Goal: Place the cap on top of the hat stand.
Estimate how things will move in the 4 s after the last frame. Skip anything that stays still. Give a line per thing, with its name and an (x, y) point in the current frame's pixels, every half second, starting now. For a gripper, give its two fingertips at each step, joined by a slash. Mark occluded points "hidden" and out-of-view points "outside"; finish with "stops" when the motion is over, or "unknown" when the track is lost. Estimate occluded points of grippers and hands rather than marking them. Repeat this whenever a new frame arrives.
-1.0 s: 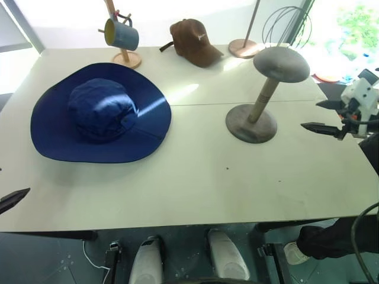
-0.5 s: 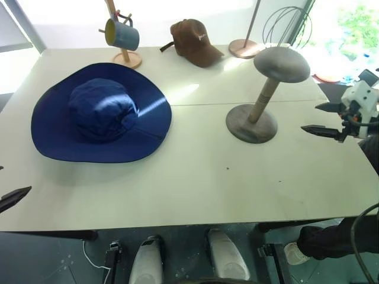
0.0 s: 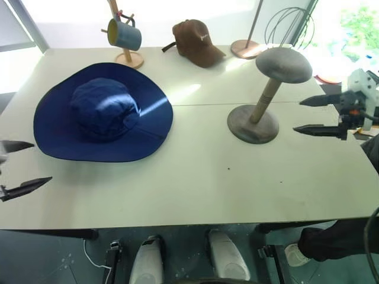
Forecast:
blue wide-brimmed hat: (104, 112) (106, 111) (113, 107) (118, 103) (175, 51) (242, 38) (310, 70) (280, 102) (277, 110)
left gripper: (35, 145)/(53, 177) (70, 147)/(70, 178) (92, 137)/(93, 159) (110, 130)/(109, 143) (149, 68)/(147, 75) (207, 33)/(205, 38) (280, 51)/(278, 56) (232, 95)/(230, 98) (225, 118)/(223, 121)
right gripper: (299, 104)/(293, 128) (268, 120)/(270, 153) (271, 113)/(270, 146) (273, 108)/(269, 141) (320, 87)/(308, 118) (349, 83)/(332, 110) outside outside outside

